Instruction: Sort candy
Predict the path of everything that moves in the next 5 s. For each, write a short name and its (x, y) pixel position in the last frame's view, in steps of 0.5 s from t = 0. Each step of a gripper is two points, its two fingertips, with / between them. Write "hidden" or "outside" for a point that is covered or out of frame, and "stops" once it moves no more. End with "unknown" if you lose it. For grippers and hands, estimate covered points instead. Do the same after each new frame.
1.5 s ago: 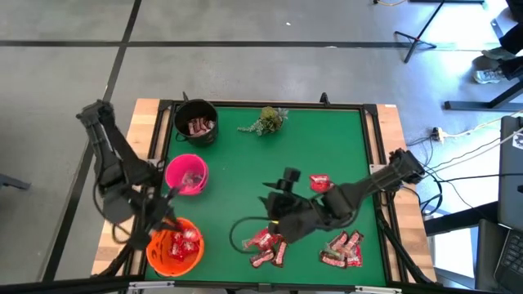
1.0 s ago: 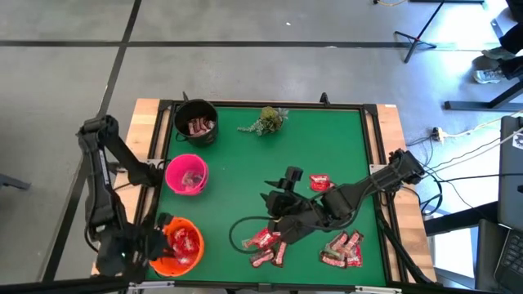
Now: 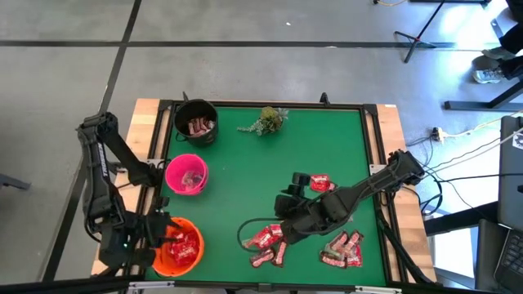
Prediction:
red candy packet: (278, 232) (278, 232) (278, 232) (278, 232) (278, 232) (278, 231) (276, 225) (271, 213) (268, 203) (269, 197) (270, 187)
robot's left gripper: (182, 229)/(180, 238) (193, 211)/(191, 220) (199, 203)/(197, 211) (207, 199)/(205, 208) (208, 200)/(206, 209) stops
robot's right gripper: (280, 202)/(282, 191) (304, 192)/(308, 183) (300, 207)/(303, 198) (284, 234)/(285, 224) (280, 240)/(280, 224) (283, 232)/(284, 222) (280, 224)/(280, 222) (272, 214)/(272, 213) (268, 202)/(269, 195) (267, 200)/(269, 193) (265, 202)/(269, 189)

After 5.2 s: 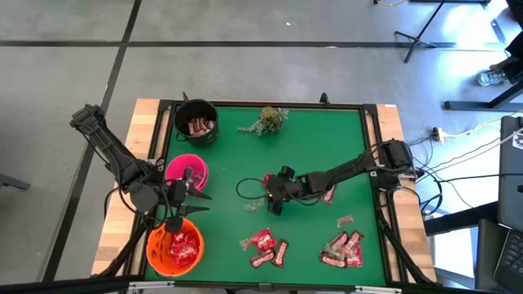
red candy packet: (270, 182) (269, 184) (264, 187) (253, 194) (242, 202) (235, 206) (235, 206) (234, 207) (212, 216) (180, 243) (183, 247)
robot's left gripper: (211, 200)/(209, 209) (211, 200)/(209, 209) (211, 200)/(209, 209) (212, 198)/(210, 207) (226, 196)/(224, 211) (235, 200)/(234, 216) (236, 200)/(235, 215) (235, 207)/(235, 209) (213, 219)/(213, 220) (177, 241)/(176, 242) (175, 242)/(171, 248)
robot's right gripper: (265, 196)/(271, 183) (269, 190)/(269, 189) (263, 189)/(263, 189) (241, 210)/(241, 210) (237, 209)/(237, 209) (237, 209)/(237, 209) (237, 206)/(237, 206) (237, 207)/(237, 205) (238, 212)/(239, 198) stops

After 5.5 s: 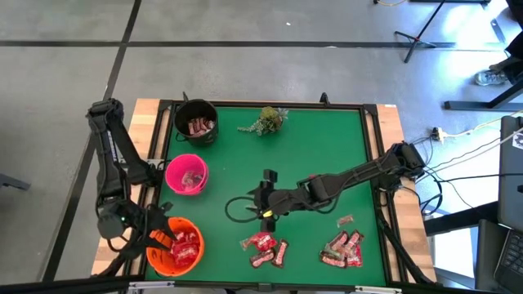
small clear-wrapped candy: (254, 205) (254, 205) (254, 205) hidden hidden hidden (230, 199) (229, 199) (227, 199) (225, 198) (203, 185)
robot's left gripper: (175, 241)/(169, 250) (188, 215)/(184, 225) (200, 202)/(197, 211) (209, 200)/(205, 210) (211, 200)/(207, 209) (212, 194)/(210, 204) (219, 193)/(217, 202) (224, 195)/(223, 204) (225, 197)/(224, 202) (224, 200)/(224, 200) (204, 185)/(204, 185)
robot's right gripper: (246, 206)/(248, 193) (249, 206)/(249, 194) (256, 205)/(256, 194) (257, 208)/(257, 197) (259, 209)/(259, 202) (252, 202)/(252, 200) (237, 200)/(237, 197) (232, 199)/(233, 196) (231, 199)/(231, 196) (231, 204)/(232, 196) (242, 202)/(244, 190)

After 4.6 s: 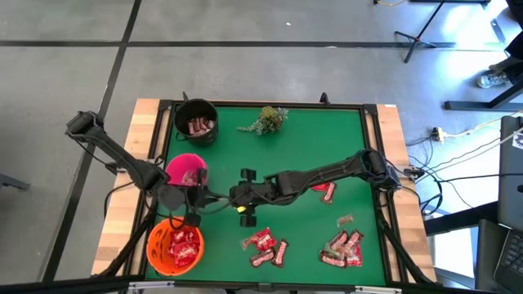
small clear-wrapped candy: (225, 198) (197, 182) (187, 176) (190, 178) stops
dark red candy bar: (261, 258) (261, 258) (261, 258) (261, 258) (261, 258) (261, 258) (262, 257) (262, 255) (261, 243) (257, 229) (248, 209)
red candy packet: (264, 240) (264, 240) (264, 240) (264, 240) (264, 240) (264, 240) (263, 238) (261, 232) (261, 226) stops
robot's left gripper: (222, 199)/(222, 199) (197, 181)/(197, 181) (182, 175)/(182, 175) (182, 171)/(183, 180) (204, 196)/(202, 206) (211, 207)/(208, 216) (212, 204)/(211, 213) (213, 203)/(211, 213) (213, 203)/(211, 213) (213, 202)/(211, 212) (215, 186)/(214, 196)
robot's right gripper: (233, 205)/(233, 195) (245, 204)/(246, 192) (249, 206)/(250, 196) (254, 212)/(255, 201) (255, 246)/(253, 235) (267, 258)/(265, 248) (270, 263)/(267, 253) (268, 253)/(266, 243) (269, 241)/(268, 236) (263, 224)/(263, 220) (244, 187)/(244, 184)

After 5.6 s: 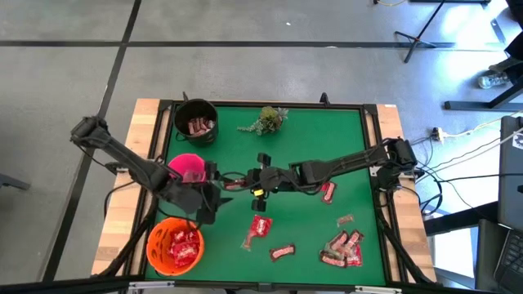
dark red candy bar: (236, 185) (236, 185) (226, 171) (210, 147) (195, 124) stops
dark red candy bar: (282, 252) (282, 252) (282, 252) (282, 252) (282, 252) (282, 252) (282, 252) (282, 250) (280, 245) (273, 214) (265, 200)
robot's left gripper: (234, 182)/(232, 198) (235, 178)/(235, 188) (232, 180)/(232, 181) (198, 137)/(199, 139) (182, 115)/(187, 122) (204, 150)/(203, 160) (216, 186)/(212, 195) (221, 198)/(217, 207) (221, 198)/(217, 207) (223, 195)/(220, 204) (241, 190)/(237, 202)
robot's right gripper: (241, 183)/(241, 180) (241, 184)/(241, 181) (243, 183)/(245, 173) (257, 183)/(259, 172) (257, 180)/(260, 169) (272, 229)/(271, 219) (286, 256)/(285, 242) (287, 259)/(285, 240) (284, 245)/(284, 240) (277, 220)/(278, 215) (258, 190)/(259, 185)

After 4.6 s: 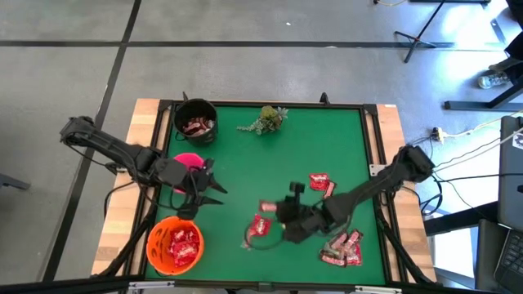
dark red candy bar: (271, 207) (263, 199) (254, 191) (249, 187) (249, 189) (248, 187) (238, 170) (209, 126) (202, 119) (203, 125) (202, 126)
robot's left gripper: (226, 194)/(222, 203) (242, 186)/(239, 200) (249, 175)/(247, 193) (251, 180)/(250, 191) (251, 186)/(251, 189) (251, 187)/(251, 187) (240, 170)/(240, 170) (202, 115)/(202, 115) (191, 105)/(197, 114) (201, 121)/(204, 131) (218, 154)/(216, 163)
robot's right gripper: (275, 209)/(276, 203) (256, 189)/(257, 184) (252, 189)/(253, 185) (251, 190)/(252, 186) (252, 191)/(252, 186) (254, 193)/(255, 184) (262, 197)/(265, 180) (265, 198)/(268, 183) (284, 202)/(286, 187) (314, 222)/(317, 207) (326, 256)/(328, 242)

